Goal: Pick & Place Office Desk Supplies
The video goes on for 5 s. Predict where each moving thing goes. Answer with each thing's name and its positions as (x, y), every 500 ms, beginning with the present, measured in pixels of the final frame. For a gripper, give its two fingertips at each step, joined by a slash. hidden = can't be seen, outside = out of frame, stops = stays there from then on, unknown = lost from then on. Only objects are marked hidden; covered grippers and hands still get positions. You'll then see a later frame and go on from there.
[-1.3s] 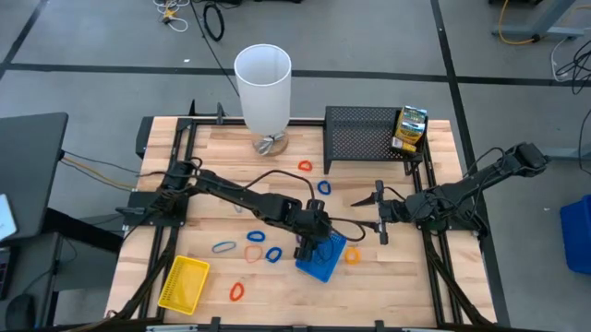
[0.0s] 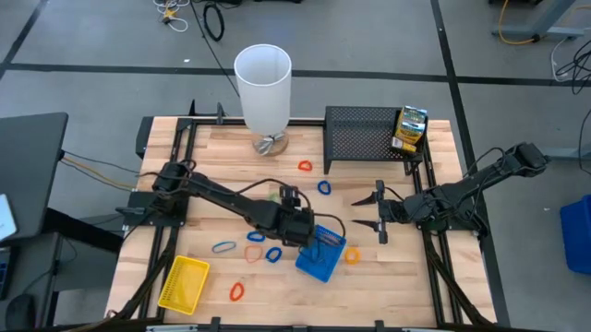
robot's left gripper: (300, 202)/(300, 214) (326, 222)/(323, 239) (286, 204)/(283, 221) (262, 192)/(264, 203) (258, 214)/(259, 224) (256, 223)/(258, 232) (255, 230)/(255, 238) (256, 229)/(256, 230) (257, 233)/(257, 233) (224, 253)/(224, 253) (198, 270)/(198, 271)

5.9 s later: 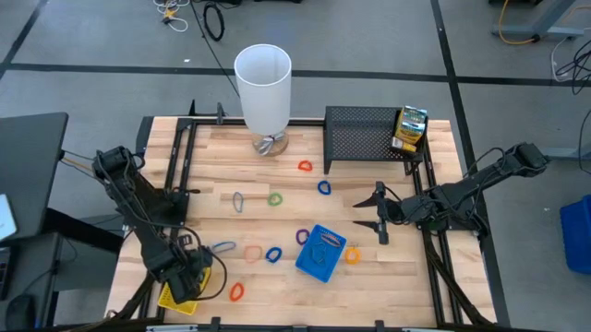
yellow plastic basket: (184, 284) (188, 282) (199, 276) (211, 270) stops
robot's left gripper: (195, 265)/(197, 274) (207, 268)/(207, 268) (225, 255)/(225, 255) (239, 245)/(240, 251) (265, 239)/(265, 247) (272, 254)/(270, 268) (272, 256)/(271, 265) (268, 256)/(267, 257) (232, 256)/(232, 257) (219, 279)/(219, 280) (214, 270)/(214, 281)

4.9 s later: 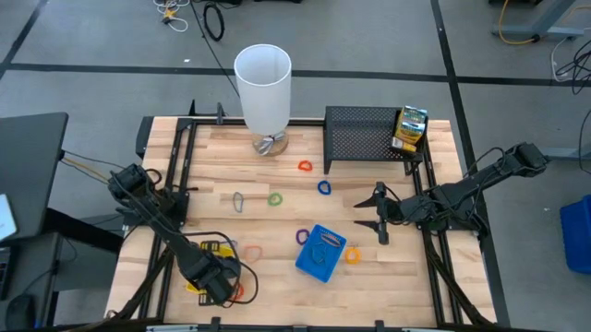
robot's left gripper: (214, 272)/(214, 280) (219, 264)/(219, 280) (265, 233)/(265, 249) (282, 203)/(283, 216) (276, 197)/(277, 209) (274, 197)/(275, 207) (272, 202)/(272, 203) (265, 216)/(265, 216) (228, 239)/(229, 239) (219, 266)/(219, 267) (223, 266)/(223, 274)

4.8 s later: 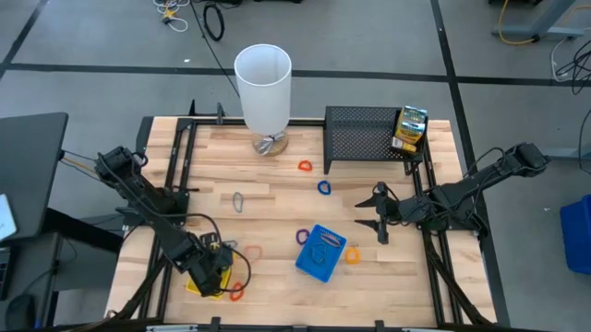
blue hair tie: (324, 187) (324, 187) (324, 187) (324, 187) (324, 187) hidden hidden hidden hidden (277, 228) (274, 242)
robot's left gripper: (222, 267)/(222, 271) (228, 259)/(228, 274) (255, 231)/(257, 248) (283, 214)/(284, 231) (281, 190)/(283, 205) (279, 183)/(282, 198) (280, 185)/(282, 200) (281, 186)/(282, 202) (281, 186)/(283, 202) (281, 192)/(282, 207) (262, 208)/(264, 223)
robot's right gripper: (354, 221)/(355, 206) (351, 220)/(352, 206) (337, 205)/(339, 191) (323, 199)/(322, 185) (328, 199)/(326, 187) (327, 202)/(325, 190) (326, 202)/(325, 196) (322, 207)/(322, 207) (300, 207)/(300, 207) (281, 230)/(281, 230) (286, 248)/(286, 247)

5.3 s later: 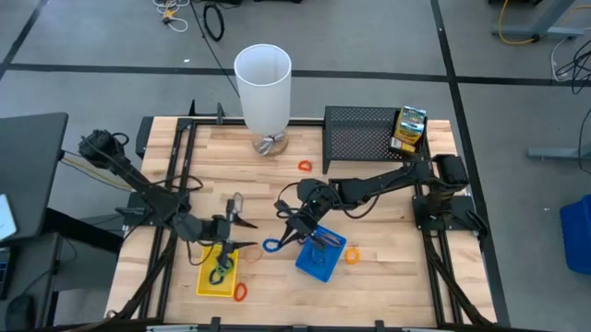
yellow plastic basket: (218, 270) (218, 270) (218, 270) (218, 270) (218, 270) (218, 270) (218, 270) (218, 270) (218, 270) (217, 264) (216, 247)
blue hair tie: (272, 245) (269, 251) (264, 241) (263, 242) (245, 260) hidden hidden hidden hidden hidden hidden
robot's left gripper: (259, 227)/(258, 242) (267, 238)/(263, 253) (267, 237)/(263, 251) (264, 243)/(263, 244) (248, 262)/(248, 263) (214, 270)/(214, 271) (219, 264)/(217, 279) (221, 257)/(220, 275) (222, 260)/(222, 261) (222, 250)/(222, 250) (221, 225)/(221, 225)
robot's right gripper: (279, 246)/(279, 246) (274, 245)/(274, 245) (271, 240)/(271, 240) (272, 241)/(271, 241) (277, 249)/(271, 240) (286, 247)/(280, 236) (287, 250)/(281, 239) (288, 251)/(282, 240) stops

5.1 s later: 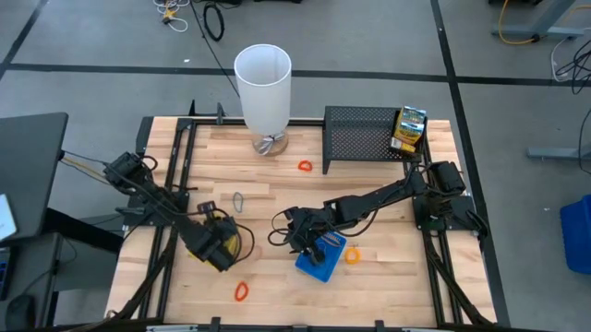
red hair tie: (241, 291) (241, 291) (241, 291) hidden hidden hidden (223, 282) hidden hidden hidden hidden
robot's left gripper: (221, 222)/(221, 222) (224, 220)/(224, 221) (230, 226)/(233, 237) (242, 268)/(243, 279) (245, 277)/(246, 289) (245, 276)/(247, 285) (245, 281)/(245, 282) (239, 282)/(239, 285) (232, 272)/(233, 287) (231, 275)/(232, 282) (238, 284)/(238, 284)

